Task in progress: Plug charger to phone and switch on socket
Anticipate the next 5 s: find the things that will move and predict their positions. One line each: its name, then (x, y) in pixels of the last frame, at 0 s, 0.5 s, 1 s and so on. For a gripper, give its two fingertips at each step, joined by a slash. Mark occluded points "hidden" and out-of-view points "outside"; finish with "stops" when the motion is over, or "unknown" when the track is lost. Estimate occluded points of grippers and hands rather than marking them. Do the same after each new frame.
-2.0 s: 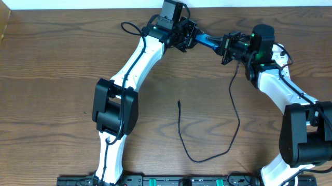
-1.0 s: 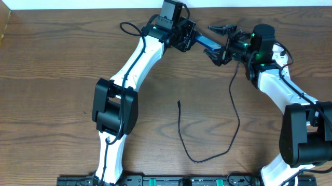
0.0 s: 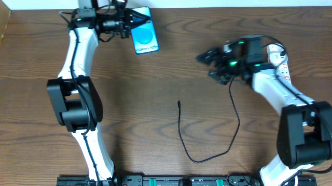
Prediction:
blue Galaxy smartphone: (143, 30) (135, 30) (133, 29) (133, 29) (133, 29) (133, 29) (132, 21) (141, 11) (146, 8) (149, 7) (153, 6)
black charging cable: (234, 106) (234, 106) (234, 106) (234, 106) (234, 106) (234, 104) (226, 95) (223, 87) (221, 84) (219, 82) (217, 80)
robot's left gripper: (150, 20)/(150, 19) (138, 19)/(138, 18) (138, 19)/(138, 18) (138, 19)/(138, 18) (138, 19)/(138, 18) (138, 19)/(138, 18) (136, 6)/(136, 6) outside outside outside outside
robot's right gripper: (198, 57)/(209, 72) (173, 95)/(195, 100) (173, 107)/(196, 108) (170, 109)/(192, 107) (181, 108)/(181, 108) (177, 100)/(177, 100) (165, 70)/(165, 70) (163, 57)/(163, 57) (161, 43)/(161, 43) (164, 37)/(164, 37) (166, 34)/(166, 34)

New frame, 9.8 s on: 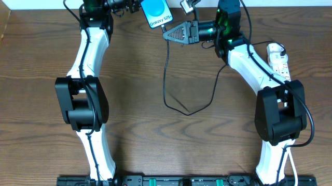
blue Galaxy smartphone: (155, 7) (157, 9) (156, 12) (151, 13) (146, 13) (147, 21) (148, 37) (157, 55) (167, 66) (176, 76) (181, 77)
black charging cable: (217, 80) (216, 81) (216, 83) (214, 83) (212, 83) (211, 84) (211, 87) (214, 94) (218, 99) (223, 103) (225, 103)
robot's left gripper: outside outside outside outside outside (152, 6)/(152, 5) (150, 32)/(150, 31) (161, 48)/(161, 48) (167, 59)/(167, 59) (181, 71)/(181, 71) (184, 68)/(185, 68)
robot's right gripper: (165, 36)/(165, 36) (163, 38)/(163, 38) (162, 30)/(164, 33) (175, 25)/(181, 35) (191, 59)/(208, 70) (199, 65)/(219, 73) (193, 70)/(212, 75) (188, 63)/(204, 69) (185, 61)/(201, 67) (189, 60)/(205, 66) (189, 60)/(205, 67)

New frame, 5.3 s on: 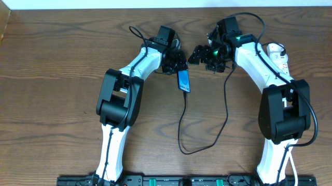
robot's left gripper: (185, 68)/(186, 68) (184, 69)/(188, 67) (179, 69)/(185, 66) (161, 68)/(167, 64) (128, 66)/(137, 63) (110, 56)/(124, 53) (103, 66)/(125, 61) stops
robot's right gripper: (189, 61)/(205, 67) (188, 61)/(204, 68) (188, 62)/(204, 69) (188, 64)/(205, 70) (188, 63)/(206, 71) (189, 65)/(208, 72) (189, 65)/(208, 72) (190, 62)/(209, 67) (229, 31)/(252, 32) (269, 32)/(294, 33) (262, 54)/(285, 56)

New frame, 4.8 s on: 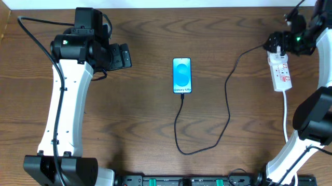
robot's right gripper: (264, 47)/(287, 49) (267, 56)/(290, 57) (264, 63)/(288, 65) (259, 64)/(281, 67) (268, 61)/(290, 65) (265, 58)/(286, 63) (264, 61)/(285, 66) (265, 61)/(284, 67) (264, 60)/(283, 66) (264, 60)/(283, 65) (282, 58)/(308, 64)

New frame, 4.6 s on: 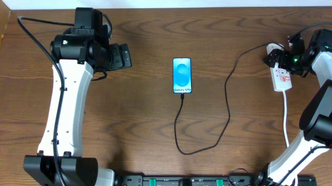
robot's left gripper: (101, 66)/(127, 60) (101, 66)/(127, 60) (101, 66)/(127, 60) (101, 66)/(127, 60) (98, 65)/(125, 59) (94, 40)/(121, 34) (90, 58)/(117, 54) (89, 85)/(116, 82) (93, 99)/(118, 96) (96, 107)/(121, 104) (96, 107)/(122, 104)
robot's right gripper: (264, 60)/(283, 66) (289, 54)/(318, 61) (297, 51)/(327, 59) stops

